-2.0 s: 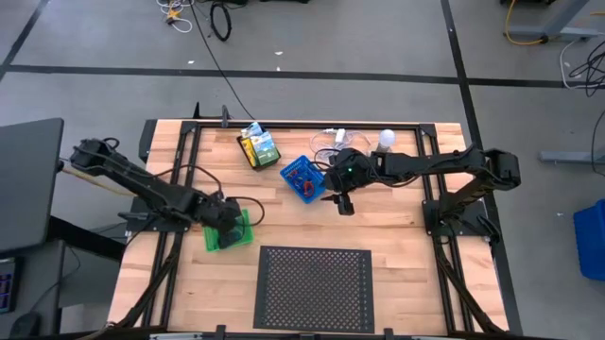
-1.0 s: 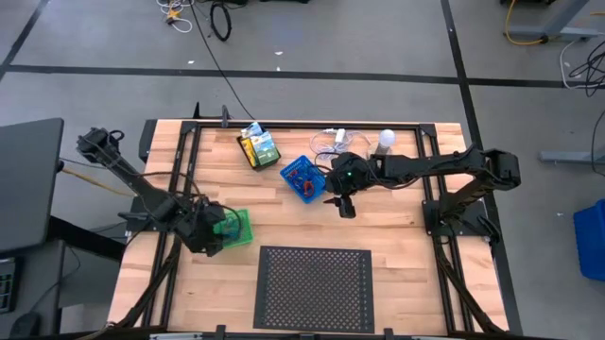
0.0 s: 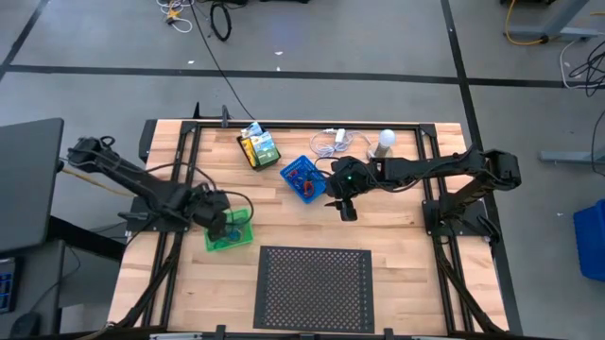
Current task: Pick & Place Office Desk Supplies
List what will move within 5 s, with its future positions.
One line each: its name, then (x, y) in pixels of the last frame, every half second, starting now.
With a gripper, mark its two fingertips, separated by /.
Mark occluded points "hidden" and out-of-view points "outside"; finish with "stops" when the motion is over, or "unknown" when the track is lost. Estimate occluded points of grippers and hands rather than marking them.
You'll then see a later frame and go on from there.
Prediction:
green plastic basket: (228, 231) (228, 231) (228, 231) (228, 231) (232, 231) (242, 232) (250, 235) (257, 237) (268, 257) (272, 270) (278, 269)
robot's left gripper: (220, 206)/(226, 222) (232, 198)/(238, 214) (232, 196)/(239, 210) (229, 207)/(235, 221) (233, 221)/(234, 224) (244, 221)/(244, 221) (236, 209)/(236, 209) (257, 218)/(257, 218) (276, 244)/(276, 244) (280, 258)/(280, 258) (287, 252)/(287, 252)
robot's right gripper: (326, 206)/(324, 193) (326, 198)/(324, 186) (328, 184)/(327, 172) (328, 182)/(327, 170) (330, 185)/(329, 174) (324, 187)/(322, 175) (323, 186)/(320, 174) (323, 187)/(320, 175) (324, 185)/(321, 172) (327, 183)/(325, 171) (329, 182)/(327, 170)

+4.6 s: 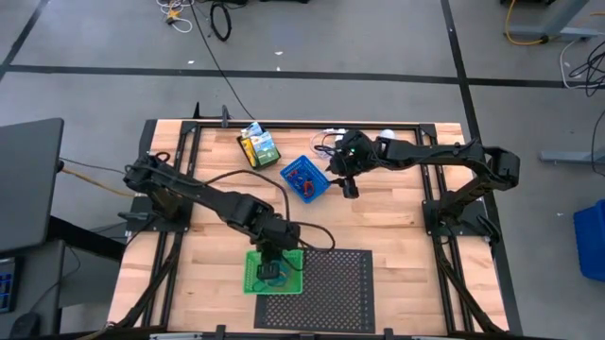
green plastic basket: (273, 272) (280, 268) (286, 267) (290, 270) stops
robot's left gripper: (281, 258)/(281, 258) (287, 248)/(287, 248) (293, 257)/(293, 257) (299, 252)/(298, 256) (299, 231)/(296, 247) (282, 178)/(282, 199) (268, 161)/(273, 180) (254, 158)/(262, 174) (256, 157)/(263, 172) (256, 153)/(263, 168) (256, 152)/(263, 167)
robot's right gripper: (328, 183)/(327, 171) (329, 182)/(327, 170) (329, 182)/(327, 170) (329, 182)/(327, 170) (331, 183)/(329, 171) (329, 184)/(327, 172) (323, 191)/(319, 179) (326, 197)/(321, 186) (327, 197)/(322, 187) (324, 193)/(323, 190) (325, 192)/(325, 191)

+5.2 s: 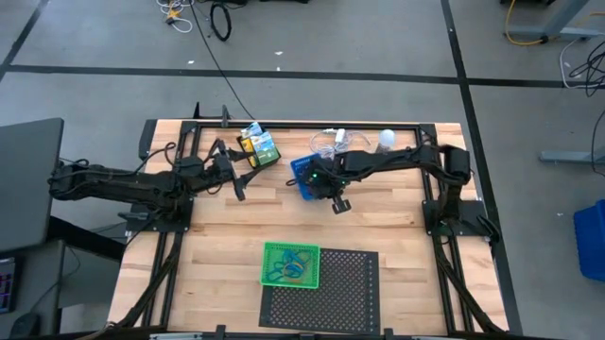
blue plastic basket: (311, 177) (320, 171) (334, 175) (349, 182) (356, 199) (355, 220) (358, 245) (364, 258) (358, 266) (352, 273) (348, 280)
robot's right gripper: (326, 194)/(326, 193) (331, 185)/(331, 184) (341, 189)/(341, 189) (358, 204)/(358, 203) (365, 220)/(365, 220) (368, 242)/(368, 241) (366, 270)/(366, 269) (374, 283)/(374, 282) (372, 301)/(371, 300) (365, 306)/(365, 306) (361, 309)/(360, 300)

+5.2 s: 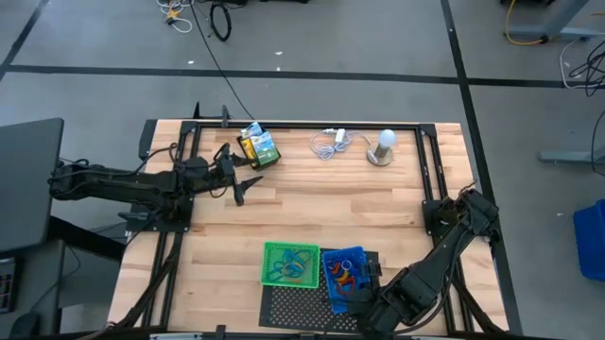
robot's left gripper: (258, 160)/(263, 176) (261, 166)/(264, 182) (263, 172)/(264, 188) (265, 197)/(264, 198) (271, 215)/(271, 215) (264, 235)/(264, 235) (266, 234)/(266, 234) (261, 247)/(261, 247) (269, 235)/(269, 236) (269, 247)/(269, 247) (263, 257)/(263, 257)
robot's right gripper: (360, 310)/(359, 300) (359, 310)/(358, 300) (349, 284)/(348, 283) (362, 249)/(362, 248) (364, 250)/(364, 250) (367, 254)/(367, 254) stops

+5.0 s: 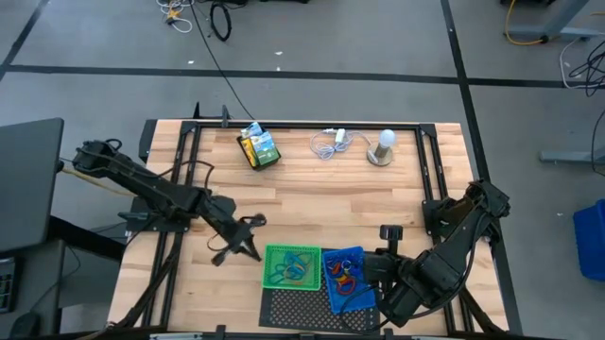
green plastic basket: (292, 267) (292, 267) (291, 272) (291, 277) (291, 282) (293, 286) (295, 290) stops
robot's left gripper: (261, 260)/(261, 260) (275, 242)/(275, 242) (272, 256)/(272, 256) (261, 272)/(261, 272) (259, 276)/(259, 276) (267, 269)/(267, 269) (269, 285)/(269, 285) (270, 291)/(270, 291) (266, 300)/(266, 300) stops
robot's right gripper: (368, 256)/(368, 256) (369, 257)/(369, 257) (369, 257)/(369, 257) (369, 257)/(369, 257) (369, 258)/(369, 258) (370, 258)/(370, 258) (370, 258)/(370, 258) (380, 271)/(380, 271) (386, 287)/(386, 287) (377, 295)/(377, 295) (370, 298)/(370, 298)

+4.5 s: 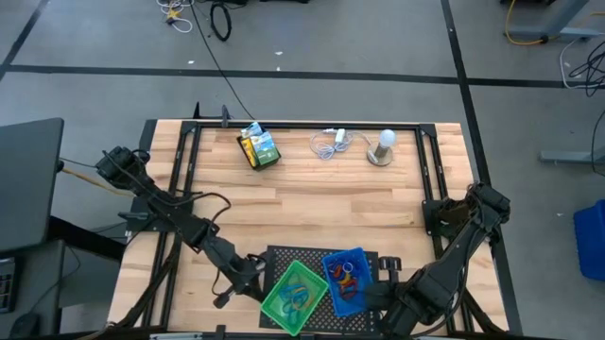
green plastic basket: (295, 297) (294, 294) (294, 290) (293, 287) (293, 285) (293, 280) (288, 277) (285, 276) (282, 272) (279, 269) (277, 266)
blue plastic basket: (349, 281) (344, 279) (340, 277) (337, 275) (337, 274) (335, 273) (332, 273) (330, 273) (327, 271) (323, 270) (320, 268)
robot's left gripper: (265, 304)/(265, 304) (266, 305)/(266, 305) (266, 305)/(266, 305) (271, 297)/(271, 297) (275, 292)/(275, 292) (276, 289)/(276, 289) (272, 284)/(272, 284) (262, 275)/(262, 275) (262, 270)/(262, 270) (258, 238)/(258, 238) (258, 227)/(258, 227)
robot's right gripper: (377, 295)/(377, 295) (370, 298)/(370, 298) (359, 295)/(359, 295) (360, 290)/(360, 290) (360, 277)/(360, 277) (355, 271)/(355, 271) (352, 271)/(352, 271) (350, 272)/(350, 272) (346, 270)/(346, 270) (344, 261)/(344, 261) (364, 235)/(364, 235)

